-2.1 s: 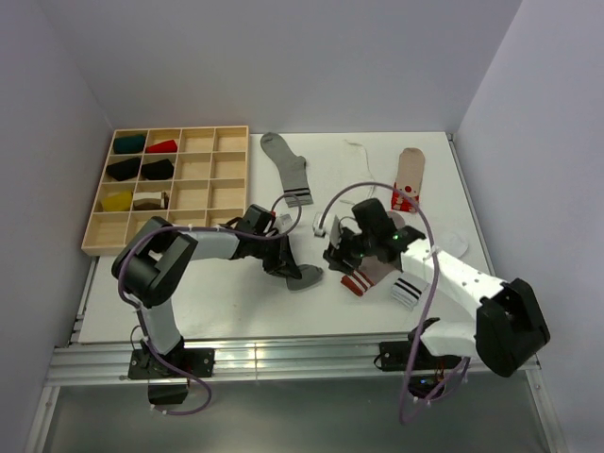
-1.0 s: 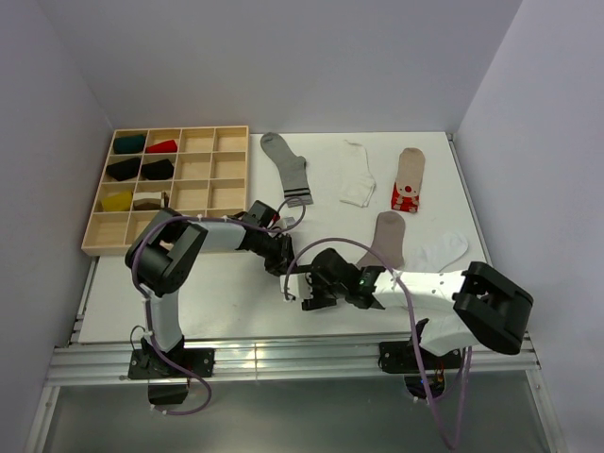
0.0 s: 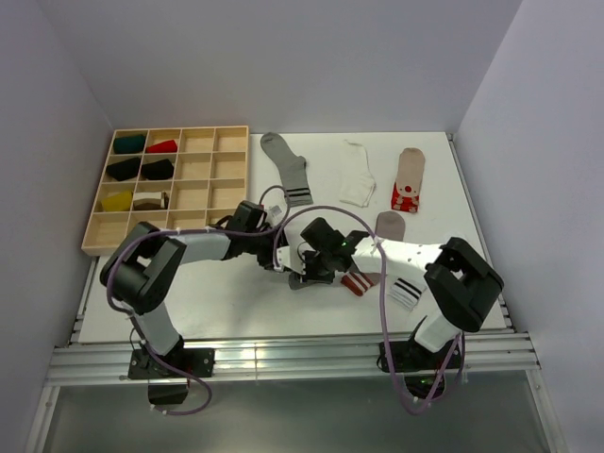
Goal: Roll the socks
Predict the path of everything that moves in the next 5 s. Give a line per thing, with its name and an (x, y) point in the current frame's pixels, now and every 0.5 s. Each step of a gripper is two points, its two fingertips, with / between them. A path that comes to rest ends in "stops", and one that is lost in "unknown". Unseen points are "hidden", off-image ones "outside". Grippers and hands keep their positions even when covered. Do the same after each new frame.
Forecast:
robot's left gripper: (291, 268)/(299, 265) (266, 253)/(276, 251) (277, 265)/(293, 269) (299, 267)/(316, 281) (304, 270)/(317, 288) (304, 270)/(315, 288) (305, 272)/(315, 290) (309, 274)/(318, 291) (315, 279)/(320, 288) (317, 280)/(320, 287) (319, 277)/(322, 282)
robot's right gripper: (312, 281)/(312, 275) (313, 280)/(313, 275) (316, 277)/(316, 273) (316, 277)/(316, 273) (317, 277)/(317, 273) (320, 281)/(320, 277) (323, 283)/(323, 281) (326, 284)/(326, 282) (329, 284)/(329, 282) (330, 283)/(331, 277) (337, 252)/(340, 239)

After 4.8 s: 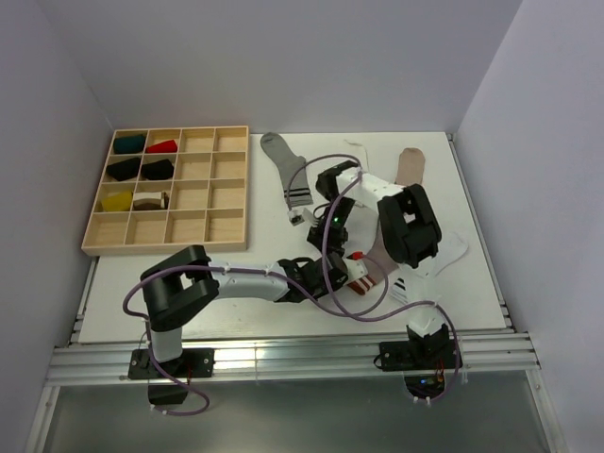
rolled gray sock: hidden hidden (290, 228) (263, 198) hidden hidden hidden hidden hidden hidden (200, 167)
robot's left gripper: (319, 278)/(322, 285) (310, 271)/(314, 276) (289, 232)/(294, 236) (211, 185)/(218, 184) (178, 161)/(184, 160) (180, 160)/(185, 159) (190, 169)/(196, 169) (197, 175)/(203, 175) (197, 176)/(205, 175) (193, 176)/(206, 173) (193, 172)/(208, 169)
robot's right gripper: (331, 270)/(333, 258) (345, 221)/(351, 209) (348, 206)/(358, 194) (350, 198)/(360, 185) (349, 195)/(360, 182) (349, 195)/(360, 182) (350, 205)/(360, 193) stops

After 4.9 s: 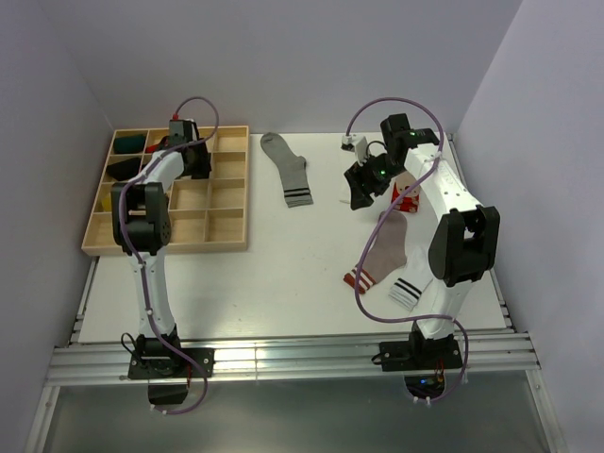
taupe sock with red striped cuff: (381, 254) (381, 254) (381, 254) (380, 254) (371, 256) (333, 249) (327, 241) (325, 236) stops
robot's left gripper: (192, 173)/(208, 170) (191, 164)/(208, 161) (179, 135)/(198, 129) (206, 148)/(225, 143) (217, 151)/(237, 148) (212, 155)/(233, 151) (210, 154)/(231, 150) (207, 142)/(229, 138) (206, 137)/(229, 133) (207, 139)/(230, 134) (212, 150)/(234, 145)
robot's right gripper: (352, 208)/(363, 195) (353, 207)/(364, 195) (381, 251)/(395, 236) (380, 263)/(393, 249) (370, 264)/(382, 247) (332, 257)/(341, 239) (327, 246)/(336, 229) (321, 240)/(331, 221) (311, 277)/(318, 258) (311, 279)/(316, 263) (314, 276)/(316, 270)

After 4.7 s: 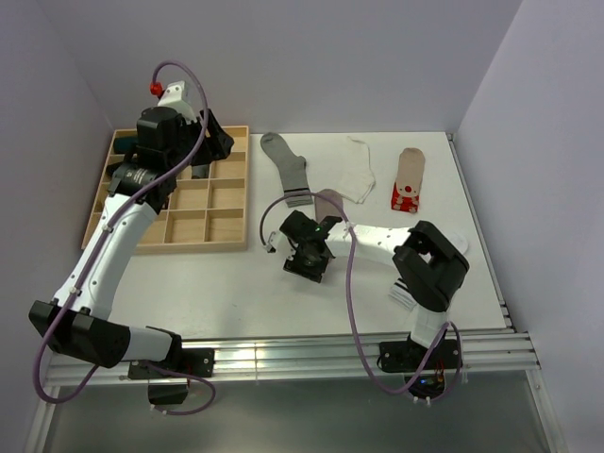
robot's left gripper: (209, 144)/(232, 139) (220, 160)/(241, 156) (252, 196)/(258, 195) (292, 235)/(299, 238) (319, 248)/(328, 255) (297, 217)/(310, 223) (234, 171)/(251, 165) (229, 178)/(247, 171) (231, 179)/(249, 173) (235, 181)/(252, 174) (238, 182)/(254, 177)
robot's right gripper: (313, 279)/(317, 266) (315, 274)/(317, 270) (322, 263)/(324, 261) (330, 265)/(331, 265) (332, 262)/(333, 262) (347, 245)/(352, 241) (338, 264)/(346, 249) (329, 272)/(335, 255) (331, 278)/(336, 263) (326, 270)/(328, 259) (327, 270)/(328, 269)

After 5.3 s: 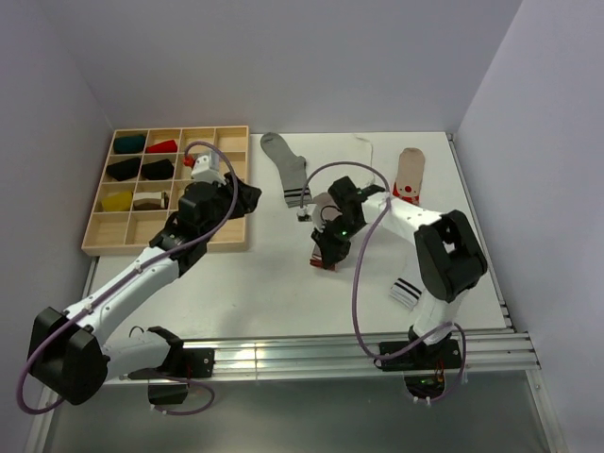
robot's left gripper: (248, 193)/(259, 190) (301, 233)/(307, 235) (319, 261)/(326, 266) (322, 267)/(331, 274) (322, 264)/(330, 270) (329, 264)/(329, 264) (328, 265)/(331, 266) (319, 262)/(329, 268) (320, 264)/(329, 270) (324, 265)/(332, 271) (330, 267)/(330, 267)
robot's right gripper: (323, 267)/(324, 266) (328, 279)/(329, 279) (331, 278)/(331, 278) (333, 276)/(334, 276) stops

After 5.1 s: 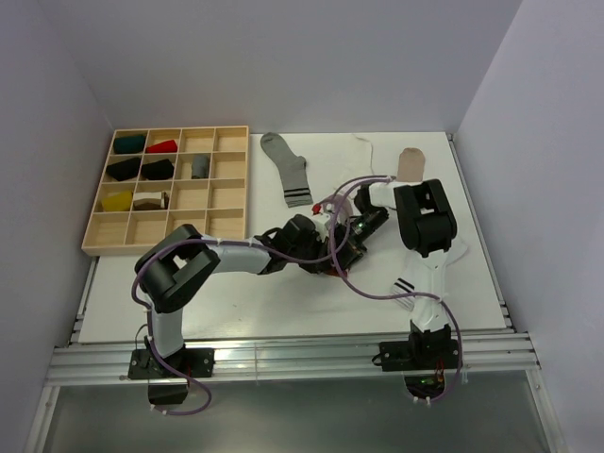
taupe sock with red striped cuff: (336, 235) (332, 242) (328, 249) (326, 254) (329, 256) (330, 257) (332, 253) (337, 245) stops
robot's left gripper: (329, 267)/(329, 267) (315, 275)/(315, 275) (313, 283)/(313, 283) (315, 283)/(315, 283) (317, 284)/(317, 284) (317, 284)/(317, 284) (313, 281)/(318, 281) (315, 261)/(324, 259) (322, 247)/(335, 243) (325, 237)/(333, 235) (328, 233)/(328, 233)
robot's right gripper: (336, 271)/(338, 272) (346, 245)/(351, 242) (354, 254)/(359, 246) (332, 288)/(333, 275) (324, 298)/(323, 285) (321, 291)/(321, 280) (324, 287)/(324, 285) (338, 283)/(338, 281) stops

